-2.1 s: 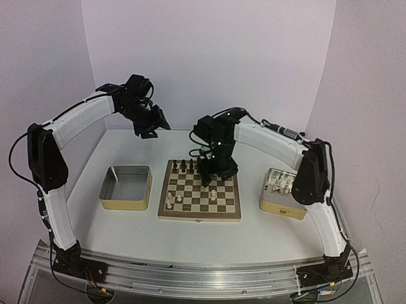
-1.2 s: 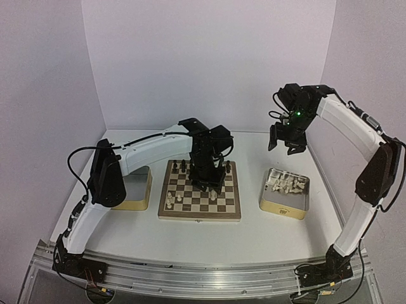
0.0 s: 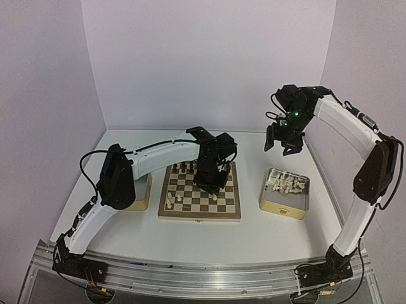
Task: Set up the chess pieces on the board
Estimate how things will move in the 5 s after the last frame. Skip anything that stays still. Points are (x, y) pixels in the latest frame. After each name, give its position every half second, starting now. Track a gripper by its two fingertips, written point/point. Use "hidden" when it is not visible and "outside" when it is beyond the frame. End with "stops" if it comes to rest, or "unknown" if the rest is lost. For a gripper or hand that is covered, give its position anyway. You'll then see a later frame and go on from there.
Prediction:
white chess knight: (213, 196) (204, 196) (182, 200) (179, 205) (179, 202) (178, 202) stops
robot's left gripper: (213, 194)/(216, 195) (204, 194)/(207, 195) (180, 200)/(183, 201) (179, 204)/(182, 205) (180, 200)/(183, 201) (178, 201)/(181, 202) (177, 203)/(180, 204) (175, 203)/(180, 204) (173, 202)/(180, 204) (181, 177)/(193, 179) (208, 158)/(220, 157)
robot's right gripper: (265, 150)/(283, 154) (263, 152)/(280, 156) (260, 151)/(278, 155) (260, 150)/(277, 155) (258, 150)/(275, 155) (257, 151)/(274, 156) (257, 151)/(274, 155) (257, 151)/(274, 155) (256, 150)/(273, 155) (263, 156)/(280, 160) (288, 176)/(301, 179)

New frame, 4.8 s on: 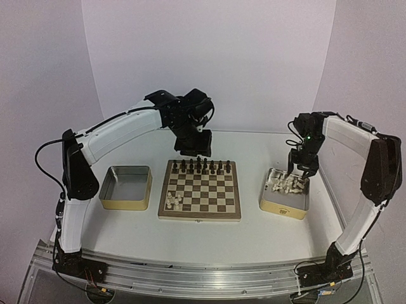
white chess pawn: (287, 189) (287, 189) (287, 189) (288, 188) (289, 186) (289, 184) (264, 187) (237, 190) (219, 193) stops
robot's left gripper: (197, 156)/(209, 156) (213, 162)/(226, 161) (216, 160)/(229, 158) (217, 158)/(229, 157) (217, 160)/(229, 158) (216, 159)/(227, 157) (203, 155)/(215, 153) (173, 140)/(185, 137) (170, 147)/(183, 144) (170, 148)/(183, 144) (179, 150)/(192, 148)
robot's right gripper: (287, 174)/(301, 178) (287, 179)/(297, 181) (286, 187)/(292, 188) (286, 189)/(290, 190) (287, 187)/(288, 187) (289, 183)/(290, 183) (275, 166)/(276, 166) (230, 180)/(231, 180) (219, 192)/(221, 191) (215, 194)/(222, 192) (217, 187)/(229, 184)

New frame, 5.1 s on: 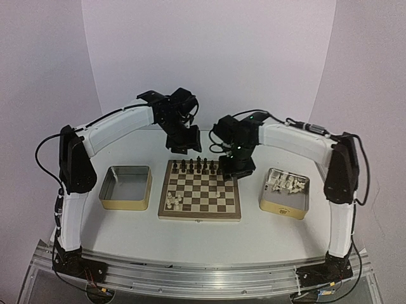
white chess pawn: (218, 194) (218, 194) (218, 194) (218, 194) (218, 194) (216, 194) (200, 198) (185, 201) stops
robot's left gripper: (187, 154)/(200, 152) (209, 189)/(221, 190) (211, 192)/(220, 193) (215, 191)/(222, 192) (216, 193)/(221, 194) (216, 193)/(218, 193) (195, 190)/(197, 191) (185, 200)/(187, 201) stops
robot's right gripper: (225, 179)/(238, 177) (276, 156)/(288, 157) (275, 156)/(287, 157) (274, 158)/(286, 158) (272, 158)/(284, 158) (272, 157)/(284, 158) (270, 157)/(282, 158) (269, 156)/(281, 157) stops

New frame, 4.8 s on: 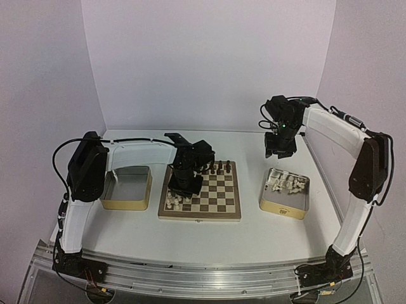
robot's left gripper: (187, 197)/(189, 197) (186, 199)/(188, 199) (188, 198)/(190, 198) (188, 196)/(190, 197) (186, 198)/(188, 199) (184, 198)/(190, 199) (188, 189)/(196, 191) (196, 165)/(206, 166) (202, 160)/(212, 161) stops
robot's right gripper: (267, 156)/(278, 157) (266, 156)/(278, 157) (266, 156)/(278, 156) (266, 155)/(277, 156) (265, 155)/(277, 156) (265, 155)/(276, 156) (264, 155)/(276, 155) (283, 174)/(291, 176) (278, 182)/(284, 183) (273, 181)/(278, 182) (273, 182)/(277, 183)

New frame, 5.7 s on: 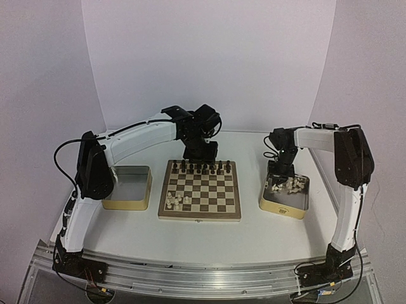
white chess bishop: (275, 186) (260, 184) (246, 182) (232, 179) (226, 185) (221, 191) (217, 197) stops
robot's left gripper: (203, 163)/(213, 164) (203, 164)/(213, 164) (204, 163)/(214, 164) (176, 160)/(186, 159) (164, 156)/(175, 154) (166, 156)/(176, 154) (176, 154)/(186, 153) (204, 185)/(215, 186) (214, 195)/(223, 196) (212, 197)/(219, 198) (213, 197)/(217, 198)
robot's right gripper: (274, 184)/(276, 184) (275, 179)/(277, 179) (279, 172)/(280, 172) (235, 174)/(236, 174) (216, 195)/(218, 195) (213, 197)/(219, 195) (219, 189)/(229, 186) (271, 155)/(281, 156) (270, 158)/(280, 158) stops

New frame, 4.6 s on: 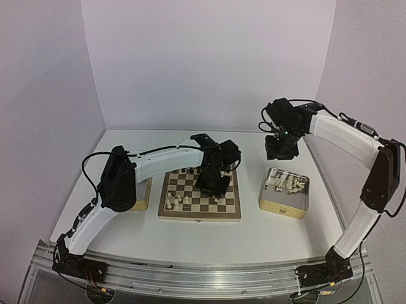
white chess bishop: (216, 198) (214, 198) (206, 199) (194, 200) (191, 202) (188, 204) stops
robot's left gripper: (212, 197)/(218, 199) (213, 197)/(217, 198) (214, 197)/(215, 198) (195, 198)/(197, 198) (188, 206)/(190, 206) (188, 205)/(189, 205) (187, 205)/(189, 205) (184, 204)/(190, 206) (192, 186)/(200, 188) (199, 169)/(208, 169) (203, 167)/(212, 168)
robot's right gripper: (268, 158)/(278, 158) (267, 157)/(277, 158) (267, 157)/(277, 157) (264, 157)/(273, 157) (262, 157)/(271, 157) (261, 157)/(270, 157) (260, 157)/(269, 157) (260, 157)/(269, 157) (270, 161)/(279, 162) (280, 174)/(288, 176) (275, 179)/(282, 180)

